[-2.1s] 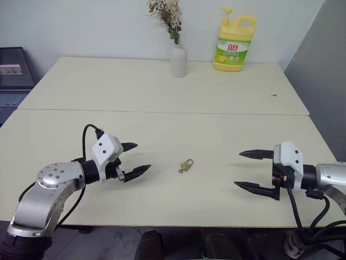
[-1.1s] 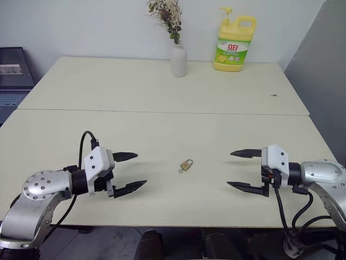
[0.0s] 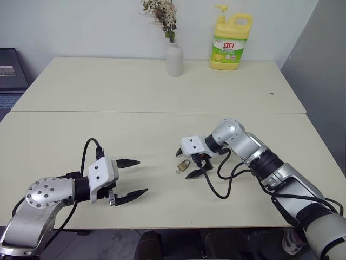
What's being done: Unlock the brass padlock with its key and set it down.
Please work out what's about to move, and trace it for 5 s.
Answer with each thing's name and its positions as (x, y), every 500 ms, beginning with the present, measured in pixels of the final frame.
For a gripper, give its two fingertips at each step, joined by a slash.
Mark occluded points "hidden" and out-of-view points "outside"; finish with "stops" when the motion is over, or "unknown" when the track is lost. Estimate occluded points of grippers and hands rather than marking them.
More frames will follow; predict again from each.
brass padlock: (184, 165) (194, 162) (206, 158) (217, 151) (219, 132) (208, 131) (201, 131) (200, 132) (200, 134) (199, 137) (199, 138)
small silver key: (179, 172) (187, 166) (198, 159) (207, 149) (210, 129) (198, 129) (191, 130) (191, 132) (190, 134) (190, 136) (190, 138)
left gripper: (141, 162)/(148, 189) (147, 154)/(156, 179) (156, 144)/(166, 167) (164, 135)/(175, 156) (172, 131)/(182, 153) (183, 121)/(192, 141) (190, 127)/(194, 136) (192, 131)/(193, 133) (192, 133)/(193, 135) (192, 135)/(192, 137) (191, 135)/(192, 139)
right gripper: (176, 156)/(185, 178) (187, 154)/(192, 172) (201, 152)/(201, 164) (212, 146)/(209, 153) (215, 126)/(212, 133) (203, 125)/(201, 133) (196, 125)/(194, 134) (196, 126)/(194, 134) (195, 128)/(193, 136) (195, 131)/(192, 140) (195, 132)/(192, 141)

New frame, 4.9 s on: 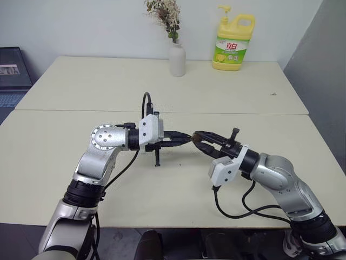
brass padlock: (199, 138) (199, 138) (199, 138) (199, 138) (199, 137) (199, 137) (198, 140) (198, 145) (196, 149) (195, 149) (191, 153)
left gripper: (192, 137)/(192, 139) (188, 126)/(192, 137) (192, 128)/(197, 139) (195, 129)/(200, 140) (197, 135)/(200, 139) (197, 136)/(199, 140) (196, 138)/(198, 142) (195, 142)/(197, 147) (194, 145)/(197, 150) (194, 145)/(196, 150) (191, 149)/(193, 153)
right gripper: (195, 132)/(192, 141) (195, 132)/(192, 140) (194, 132)/(192, 141) (193, 132)/(192, 141) (193, 132)/(192, 142) (201, 134)/(197, 148) (202, 141)/(201, 145) (204, 143)/(203, 145) (203, 148)/(203, 149) (209, 156)/(208, 158) (217, 146)/(213, 172)

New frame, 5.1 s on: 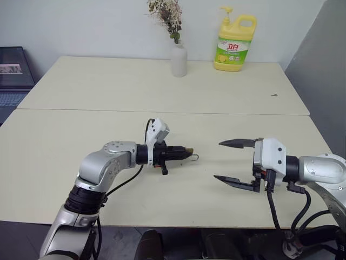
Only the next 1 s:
right gripper: (218, 144)/(214, 175) (217, 149)/(212, 181) (216, 154)/(212, 185)

